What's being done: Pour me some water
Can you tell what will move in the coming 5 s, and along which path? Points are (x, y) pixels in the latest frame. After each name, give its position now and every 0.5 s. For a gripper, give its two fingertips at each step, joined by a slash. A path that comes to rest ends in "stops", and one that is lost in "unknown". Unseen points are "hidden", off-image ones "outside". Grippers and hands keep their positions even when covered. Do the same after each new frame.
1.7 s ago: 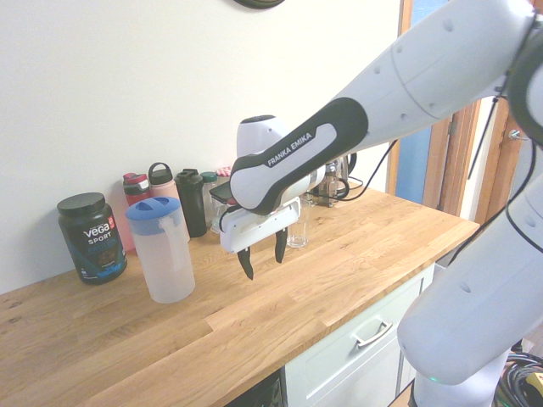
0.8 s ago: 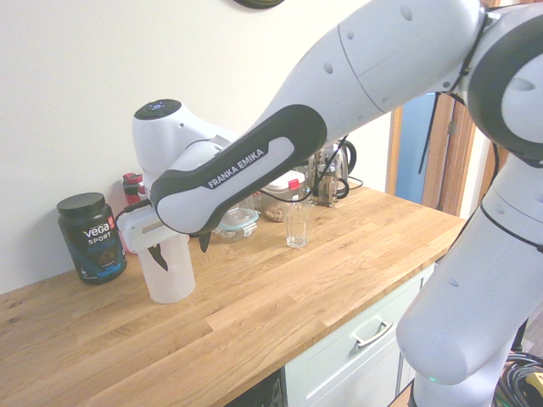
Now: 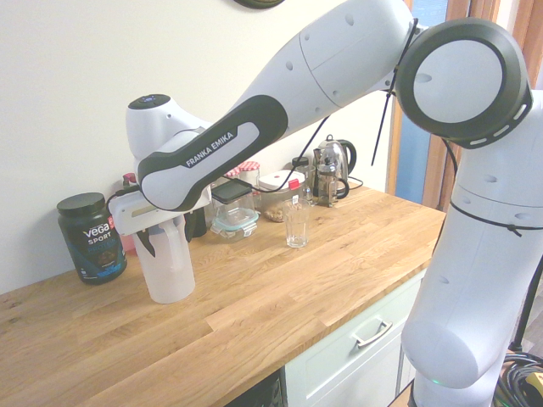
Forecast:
translucent pitcher with blue lid: (162, 250) (162, 250) (170, 247) (183, 243) (208, 239) (265, 229) (312, 220) (338, 215) (344, 207) (351, 200) (354, 195)
robot gripper: (154, 257)/(187, 242) (160, 252)/(183, 241) (174, 245)/(191, 237) (192, 238)/(206, 230) (223, 231)/(233, 224) (283, 222)/(292, 215) (332, 214)/(341, 208) (357, 205)/(364, 200) (361, 192)/(365, 187) (366, 179)/(367, 174) (365, 172)/(365, 166)

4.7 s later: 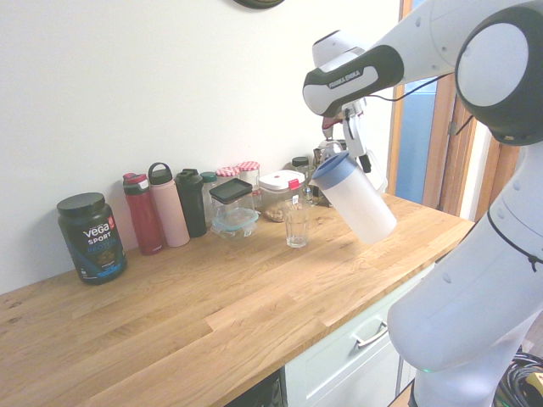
translucent pitcher with blue lid: (355, 197) (353, 194) (351, 192) (350, 190) (349, 193) (348, 193) (344, 190) (329, 196) (278, 208) (226, 220) (191, 235)
robot gripper: (367, 173)/(367, 168) (363, 171)/(363, 165) (358, 168)/(359, 163) (354, 166)/(355, 160) (352, 169)/(354, 163) (352, 169)/(354, 163) (354, 166)/(358, 161) (346, 174)/(352, 169) (296, 199)/(304, 194) (246, 225)/(256, 219) (210, 243)/(222, 237)

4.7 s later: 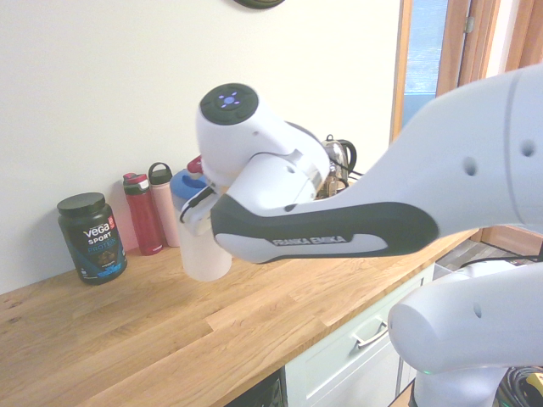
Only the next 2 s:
translucent pitcher with blue lid: (202, 226) (181, 243) (165, 255) (165, 257) (163, 261)
robot gripper: (223, 237)/(234, 231) (199, 249)/(211, 242) (180, 256)/(193, 249) (181, 249)/(194, 243) (187, 248)/(199, 241)

